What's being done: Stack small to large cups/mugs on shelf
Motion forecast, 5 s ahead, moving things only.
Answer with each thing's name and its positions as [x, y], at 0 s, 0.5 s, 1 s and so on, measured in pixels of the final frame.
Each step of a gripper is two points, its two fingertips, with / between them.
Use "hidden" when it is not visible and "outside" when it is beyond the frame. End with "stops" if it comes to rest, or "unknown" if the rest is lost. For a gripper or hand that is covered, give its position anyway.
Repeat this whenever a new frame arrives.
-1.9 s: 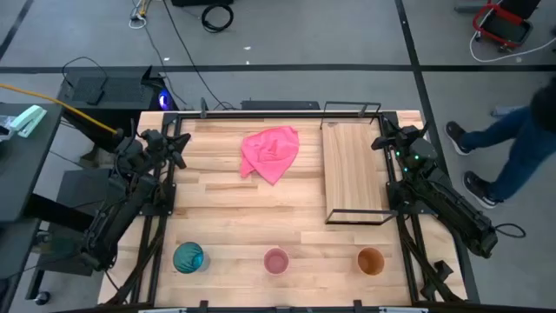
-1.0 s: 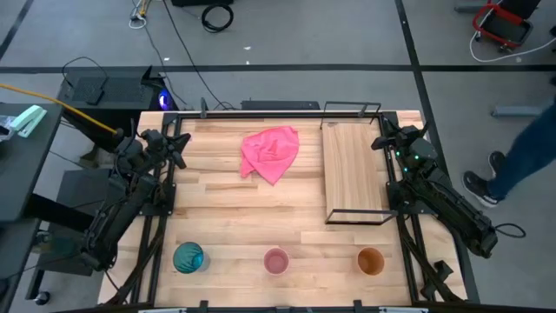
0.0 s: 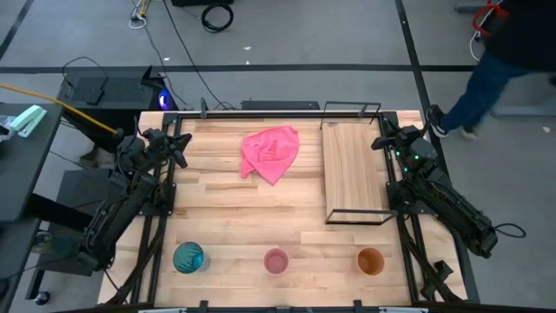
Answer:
robot's left gripper: [191, 134]/[192, 135] [190, 132]/[191, 133] [190, 131]/[191, 132] [186, 123]/[186, 124] [163, 108]/[163, 108] [137, 112]/[137, 112] [165, 105]/[165, 106] [180, 122]/[180, 122] [181, 122]/[181, 123] [181, 123]/[181, 123] [184, 132]/[184, 133]
robot's right gripper: [386, 120]/[389, 119] [386, 120]/[389, 119] [386, 120]/[389, 119] [386, 115]/[388, 116] [401, 107]/[400, 106] [404, 101]/[404, 99] [401, 123]/[400, 121] [378, 132]/[376, 130] [342, 160]/[341, 159] [321, 203]/[319, 201] [313, 218]/[310, 215]

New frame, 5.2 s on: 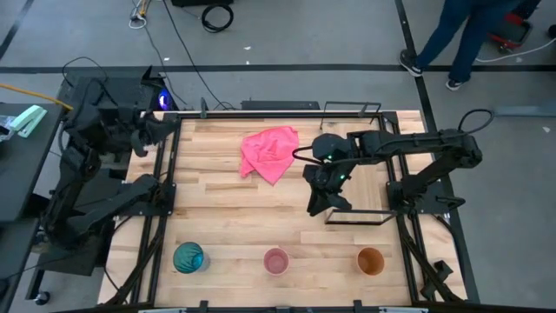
small pink cup: [276, 261] [276, 261] [276, 261] [276, 261] [276, 261] [281, 257] [288, 254] [301, 247] stops
robot's left gripper: [183, 123]/[183, 123] [231, 137]/[231, 137] [261, 189]/[261, 190] [255, 242]/[255, 243] [250, 275]/[251, 276] [268, 267]/[268, 268] [276, 261]/[277, 262] [287, 246]/[287, 247] [293, 227]/[293, 228] [290, 192]/[290, 192] [287, 167]/[288, 167]
robot's right gripper: [310, 216]/[308, 212] [311, 212]/[309, 208] [314, 205]/[313, 200] [320, 230]/[318, 224] [316, 239]/[314, 234] [314, 238]/[313, 232] [318, 234]/[316, 229] [317, 231]/[315, 226] [317, 227]/[316, 222] [321, 233]/[320, 228] [317, 237]/[315, 232]

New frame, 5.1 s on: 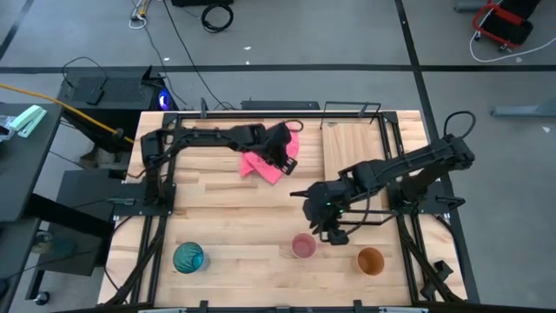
small pink cup: [303, 245] [303, 245] [303, 245] [303, 245] [307, 244] [308, 237] [320, 215] [337, 182] [349, 170] [360, 185] [357, 195]
robot's right gripper: [313, 234]/[311, 228] [306, 235]/[304, 230] [305, 237]/[303, 230] [304, 238]/[302, 232] [302, 236]/[302, 234] [302, 227]/[302, 227] [319, 205]/[319, 205] [344, 169]/[344, 169] [362, 151]/[362, 151] [364, 176]/[364, 176] [361, 185]/[361, 185]

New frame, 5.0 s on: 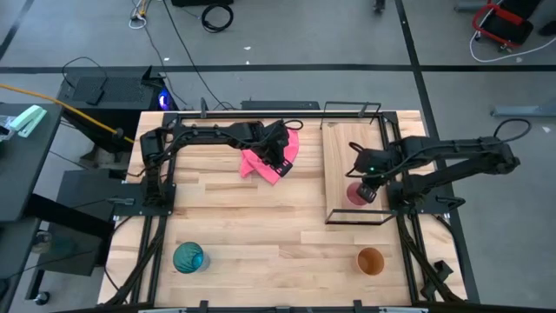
robot's right gripper: [361, 185]/[361, 185] [363, 188]/[363, 188] [362, 190]/[364, 187] [362, 185]/[364, 181] [374, 183]/[375, 180] [393, 221]/[393, 217] [387, 245]/[388, 239] [382, 256]/[383, 251] [378, 258]/[380, 253] stops

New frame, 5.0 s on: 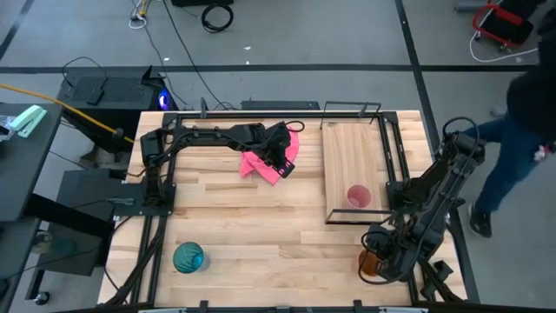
orange cup: [369, 261] [367, 263] [369, 263] [370, 263] [368, 266] [366, 252] [345, 199] [342, 124] [360, 142] [364, 151] [360, 156]
robot's right gripper: [377, 254]/[379, 249] [374, 257]/[375, 252] [373, 254]/[374, 250] [372, 253]/[373, 251] [370, 255]/[370, 255] [370, 236]/[370, 236] [351, 183]/[351, 183] [354, 116]/[354, 116] [370, 128]/[370, 128] [371, 147]/[371, 147] [370, 150]/[370, 150]

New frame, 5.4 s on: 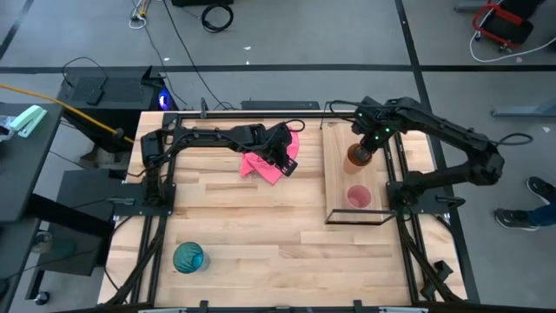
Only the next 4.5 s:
robot's left gripper: [287, 163]/[288, 164] [287, 163]/[289, 164] [287, 163]/[289, 164] [287, 163]/[289, 164] [287, 163]/[289, 164] [288, 165]/[289, 166] [297, 170]/[297, 171] [258, 162]/[258, 162] [240, 197]/[240, 197] [223, 236]/[224, 236]
robot's right gripper: [363, 149]/[363, 149] [363, 155]/[363, 155] [360, 155]/[361, 155] [359, 156]/[361, 154] [358, 155]/[361, 151] [362, 142]/[365, 139] [373, 139]/[375, 136] [380, 139]/[382, 135] stops

